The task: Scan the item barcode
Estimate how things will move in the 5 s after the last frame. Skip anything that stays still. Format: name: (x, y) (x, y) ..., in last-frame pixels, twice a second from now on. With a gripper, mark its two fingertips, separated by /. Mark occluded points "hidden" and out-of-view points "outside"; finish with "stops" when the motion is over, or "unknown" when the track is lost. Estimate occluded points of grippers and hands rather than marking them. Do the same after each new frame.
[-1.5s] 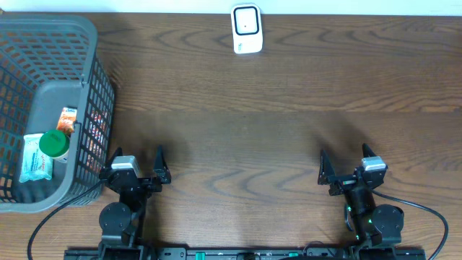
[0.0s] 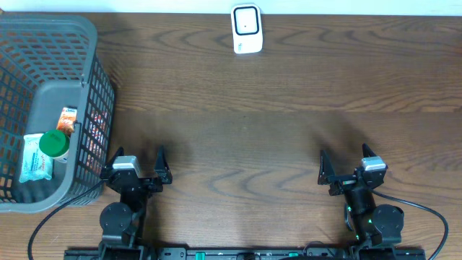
robot's left gripper: (122, 150)/(159, 148) (122, 150)/(159, 148) (122, 150)/(159, 148) (122, 150)/(159, 148) (122, 150)/(159, 148) (122, 150)/(159, 148) (122, 150)/(159, 148) (132, 149)/(169, 152) (137, 143)/(175, 150) (148, 136)/(185, 145) (61, 85)/(108, 66)

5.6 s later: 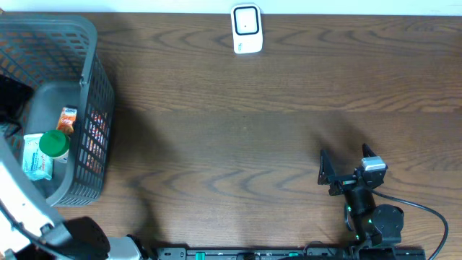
green-lidded white jar: (56, 146) (56, 146) (56, 146) (57, 145) (56, 143) (56, 142) hidden (124, 68) hidden (225, 136) (224, 134)
robot's left gripper: outside/(21, 101) (29, 154)/(49, 120) (39, 156)/(58, 125) (51, 163)/(70, 134) (57, 161)/(70, 140) (38, 149)/(51, 126) (13, 107)/(26, 80) (131, 85)/(150, 66) (214, 117)/(235, 104) (216, 141)/(235, 129) (205, 136)/(236, 123)

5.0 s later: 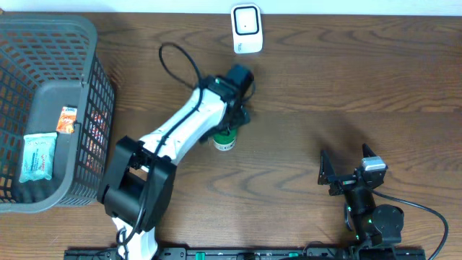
small orange packet: (67, 121) hidden (67, 121) (67, 121) (67, 121) (67, 121) hidden hidden (48, 119) hidden hidden
robot's left gripper: (205, 136)/(236, 123) (80, 61)/(123, 35) (8, 115)/(33, 76) (40, 118)/(62, 88) (54, 120)/(72, 91) (65, 128)/(79, 99) (70, 133)/(84, 105) (66, 132)/(79, 112) (44, 130)/(57, 107) (74, 89)/(91, 64) (225, 86)/(251, 79)

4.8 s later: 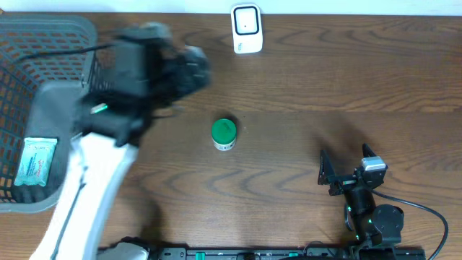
light teal wipes pack: (36, 162) (36, 162) (36, 162) (36, 162) (36, 162) (36, 162) (36, 162) (36, 162) (36, 162) (35, 167) (34, 179)
robot's left gripper: (173, 76)/(198, 63) (250, 114)/(275, 111) (254, 134)/(279, 135) (253, 113)/(287, 121) (87, 52)/(137, 39) outside/(24, 98) (13, 151)/(43, 125) (25, 155)/(55, 135) (27, 159)/(57, 142) (19, 170)/(49, 156) (24, 179)/(46, 168)

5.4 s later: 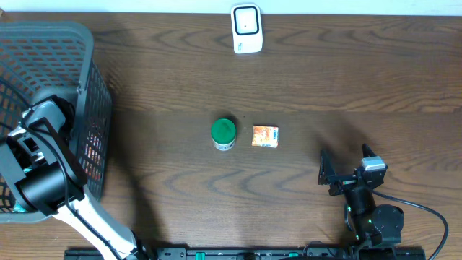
light teal wipes pack: (32, 188) (34, 188) hidden hidden (217, 90) (288, 100) (297, 117) (299, 125) stops
robot's left gripper: (43, 184)/(44, 183) (40, 164)/(42, 163) (11, 115)/(12, 113) (80, 68)/(82, 67) (220, 74)/(222, 74) (287, 97)/(288, 98) (301, 120)/(302, 120) (289, 119)/(307, 120) (258, 84)/(288, 87) (56, 60)/(106, 39) outside/(26, 96)

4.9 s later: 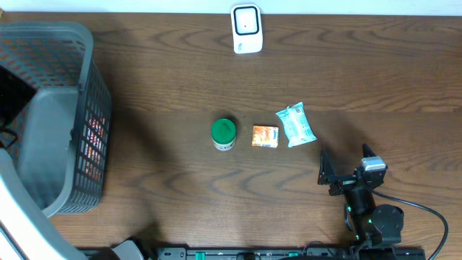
red snack bar: (92, 147) (92, 147) (92, 147) (92, 147) (92, 147) (85, 146) (62, 144) (45, 138) (36, 130) (42, 128) (68, 143)
robot's left gripper: outside/(19, 88) (39, 136)/(74, 119) (53, 141)/(88, 132) (72, 149)/(101, 141) (79, 148)/(98, 143) (79, 148)/(81, 148) (58, 157)/(59, 156) (32, 137)/(33, 136) (32, 131)/(33, 131) (18, 116)/(20, 116) (44, 94)/(54, 90)

